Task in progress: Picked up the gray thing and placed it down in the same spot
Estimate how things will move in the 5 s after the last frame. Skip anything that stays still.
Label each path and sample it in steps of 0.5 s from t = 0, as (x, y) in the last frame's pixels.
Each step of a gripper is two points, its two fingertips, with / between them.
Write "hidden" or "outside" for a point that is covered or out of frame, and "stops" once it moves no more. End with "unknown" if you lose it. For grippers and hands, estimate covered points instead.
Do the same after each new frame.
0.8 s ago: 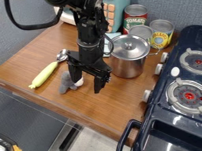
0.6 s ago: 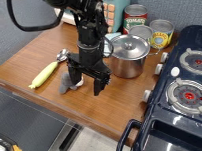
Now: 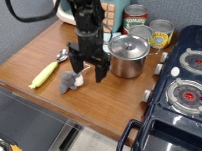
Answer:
gray plush bunny: (72, 80) (72, 80) (66, 83) (65, 87) (72, 88) (80, 73) (86, 69) (91, 70) (89, 74) (86, 77) (83, 79)
black robot gripper: (78, 73)/(99, 82) (72, 68)/(93, 76) (64, 77)/(84, 85) (66, 85)/(79, 92) (75, 86)/(85, 91) (78, 72)/(90, 72) (80, 68)/(90, 64) (83, 72)/(89, 64) (81, 78)/(86, 69) (77, 79)/(85, 69) (73, 81)/(84, 69)

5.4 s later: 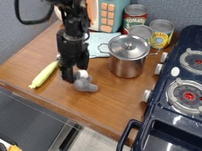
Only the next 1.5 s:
gray plush bunny: (81, 81) (75, 85) (74, 87) (73, 87)
black robot gripper: (70, 83)/(83, 70) (69, 68)/(88, 59) (68, 60)/(87, 58) (67, 54)/(86, 60)

